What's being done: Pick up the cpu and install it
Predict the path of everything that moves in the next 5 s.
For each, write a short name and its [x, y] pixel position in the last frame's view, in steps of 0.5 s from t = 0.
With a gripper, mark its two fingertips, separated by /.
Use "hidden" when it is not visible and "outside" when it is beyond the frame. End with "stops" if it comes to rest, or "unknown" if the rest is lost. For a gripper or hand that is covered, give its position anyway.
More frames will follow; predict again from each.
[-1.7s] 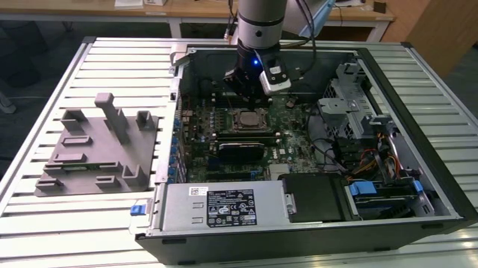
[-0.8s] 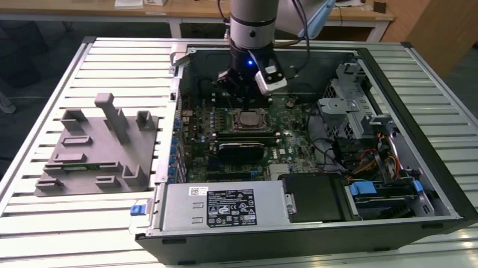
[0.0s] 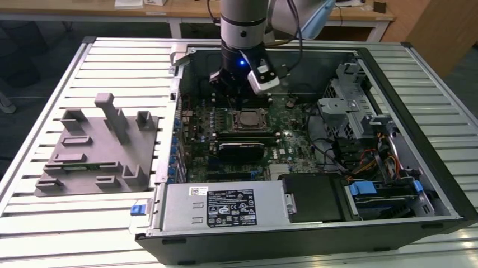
gripper: [238, 111]/[238, 111] [232, 111]/[232, 111] [226, 111]/[226, 111] [225, 109]/[225, 109] [224, 108]/[224, 108] [223, 105]/[223, 105] [222, 102]/[222, 102] [220, 101]/[219, 101] [219, 99]/[218, 99] stops

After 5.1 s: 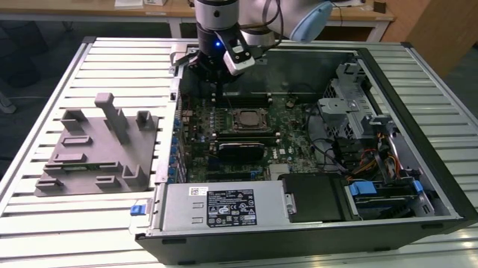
thin metal CPU socket lever: [229, 102] [232, 100] [235, 99] [240, 101] [245, 103] stops
gripper: [220, 97]/[220, 97] [225, 97]/[225, 97] [232, 97]/[232, 97] [238, 97]/[238, 97] [239, 98]/[239, 98] [242, 100]/[241, 100] [245, 100]/[245, 100] stops

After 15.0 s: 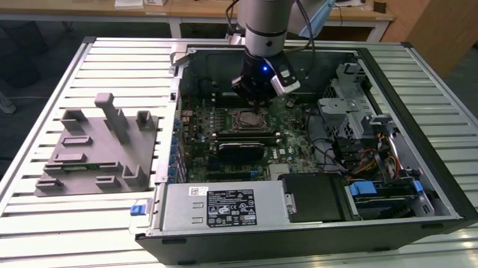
gripper: [255, 113]/[254, 113] [255, 112]/[255, 112] [256, 108]/[255, 108] [256, 108]/[256, 108] [256, 112]/[256, 112] [257, 115]/[257, 115] [257, 118]/[257, 118] [257, 119]/[257, 119] [258, 123]/[257, 123] [256, 124]/[256, 124] [252, 124]/[252, 124]

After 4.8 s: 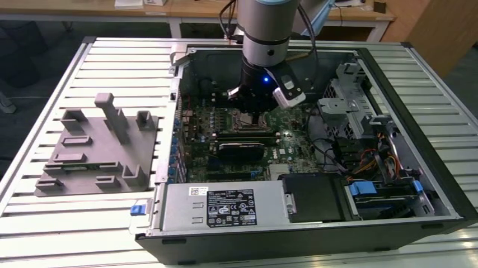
gripper: [254, 124]/[254, 124] [249, 125]/[249, 125] [248, 125]/[248, 125] [249, 125]/[248, 125] [252, 125]/[251, 125] [253, 124]/[253, 124] [253, 125]/[253, 125] [252, 128]/[251, 128] [244, 128]/[244, 128] stops

